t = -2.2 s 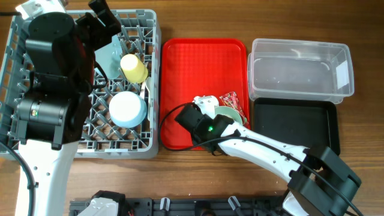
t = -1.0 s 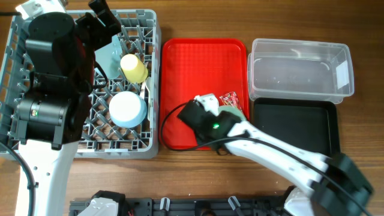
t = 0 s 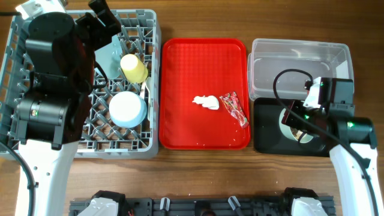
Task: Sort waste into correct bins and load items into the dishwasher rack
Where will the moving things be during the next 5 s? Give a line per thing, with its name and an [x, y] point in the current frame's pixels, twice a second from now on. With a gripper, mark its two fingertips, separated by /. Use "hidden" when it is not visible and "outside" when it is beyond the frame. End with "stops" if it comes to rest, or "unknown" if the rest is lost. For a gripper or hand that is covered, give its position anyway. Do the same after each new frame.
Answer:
mint green bowl: [298, 124] [297, 121] [295, 118] [295, 115] [297, 112] [299, 109] [290, 114] [280, 119] [242, 109] [214, 117] [187, 124]
rice and food scraps: [298, 128] [298, 131] [297, 134] [297, 136] [298, 136] [300, 136] [301, 133] stops
robot's right gripper: [286, 112]/[286, 112] [293, 103]/[293, 103] [288, 106]/[288, 106] [310, 109]/[309, 109] [311, 104]/[311, 104] [312, 103]/[312, 103] [305, 106]/[305, 106] [288, 110]/[288, 110] [231, 107]/[231, 107] [171, 131]/[171, 131] [183, 102]/[209, 94]

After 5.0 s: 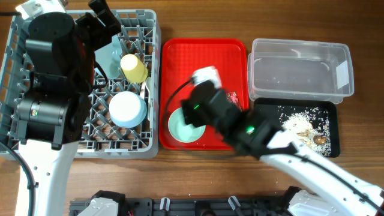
crumpled white napkin: hidden hidden hidden [206, 102] [207, 101] hidden hidden [268, 71] stops
robot's right gripper: [183, 102]/[209, 94] [218, 98]/[233, 96] [206, 101]/[223, 97] [204, 103]/[221, 100] [211, 104]/[216, 103] [257, 54]/[269, 55] [267, 61]/[294, 65] [221, 107]/[239, 105] [229, 114]/[237, 113] [229, 115]/[239, 113] [224, 110]/[237, 107]

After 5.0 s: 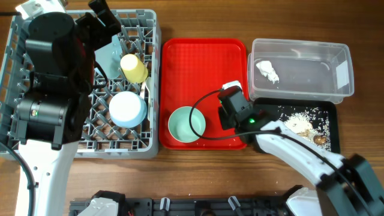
red candy wrapper: hidden hidden hidden hidden hidden [270, 60] [297, 68] [293, 78] [293, 78] hidden [293, 78]
robot's right gripper: [224, 110]/[237, 107] [218, 112]/[234, 107] [216, 108]/[231, 103] [220, 107]/[224, 105] [222, 107]/[223, 107] [295, 48]/[296, 48] [290, 50]/[305, 51] [248, 62]/[269, 61] [231, 89]/[247, 96] [252, 91]/[281, 86] [262, 59]/[297, 49]

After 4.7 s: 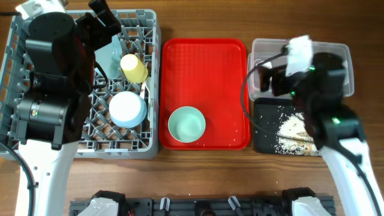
robot's left gripper: [62, 18]/outside [62, 18]/outside [62, 18]/outside [62, 18]/outside [79, 33]/[116, 17] [157, 103]/[157, 103] [199, 128]/[206, 129] [208, 123]/[216, 125] [208, 126]/[216, 128] [204, 128]/[211, 130] [205, 129]/[209, 131]
robot's right gripper: [259, 65]/[293, 56] [259, 60]/[292, 51] [252, 66]/[281, 58] stops

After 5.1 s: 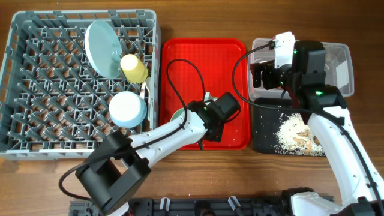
mint green bowl: [188, 125] [188, 125] [188, 125] [187, 125] [187, 125] [186, 125] [186, 125] [186, 124] [174, 119] [143, 107] [112, 95]
robot's left gripper: [205, 129]/[208, 130] [204, 130]/[207, 131] [205, 130]/[207, 131] [204, 131]/[205, 131] [203, 130]/[204, 130] [202, 130]/[204, 131] [202, 129]/[204, 130] [202, 128]/[204, 128] [203, 128]/[203, 128] [187, 85]/[187, 85] [105, 75]/[105, 75]

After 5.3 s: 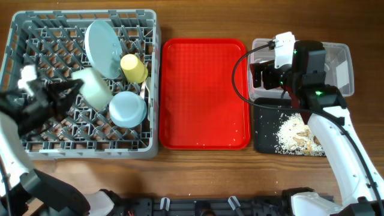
mint green bowl: [93, 88] [79, 92] [85, 88] [90, 88] [81, 91] [77, 102] [77, 109] stops
robot's left gripper: [82, 82]/[82, 82] [67, 93]/[67, 92] [81, 87]/[81, 87] [89, 89]/[89, 89] [80, 99]/[79, 95] [83, 114]/[80, 108] [81, 114]/[81, 106] [109, 114]/[132, 100] [106, 112]/[135, 100] stops
robot's right gripper: [252, 66]/[281, 58] [252, 66]/[281, 58] [252, 66]/[281, 58] [252, 66]/[281, 58] [252, 66]/[281, 58] [252, 66]/[281, 58] [252, 66]/[281, 58] [252, 66]/[281, 58] [252, 66]/[281, 58] [254, 64]/[285, 55] [300, 91]/[353, 77]

